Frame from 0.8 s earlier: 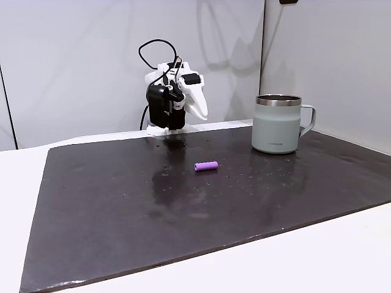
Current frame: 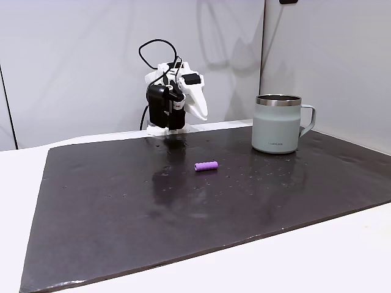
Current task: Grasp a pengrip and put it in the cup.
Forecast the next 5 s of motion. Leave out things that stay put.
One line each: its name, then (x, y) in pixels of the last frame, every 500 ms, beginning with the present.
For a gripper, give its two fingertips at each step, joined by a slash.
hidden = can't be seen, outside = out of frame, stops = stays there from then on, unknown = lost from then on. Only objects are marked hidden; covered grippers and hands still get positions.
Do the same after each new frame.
purple pen grip: (206, 166) (206, 166) (206, 166) (206, 166) (206, 166) (206, 166) (205, 165) (207, 117) (220, 73) (251, 65) (273, 74)
white robot gripper: (206, 116)/(205, 120) (203, 93)/(201, 97) (200, 84)/(196, 89) (201, 105)/(195, 109) (207, 140)/(200, 137) (208, 166)/(201, 158) (204, 168)/(201, 162) (205, 119)/(201, 116) (218, 73)/(213, 72) (251, 66)/(245, 65) (275, 75)/(268, 75)

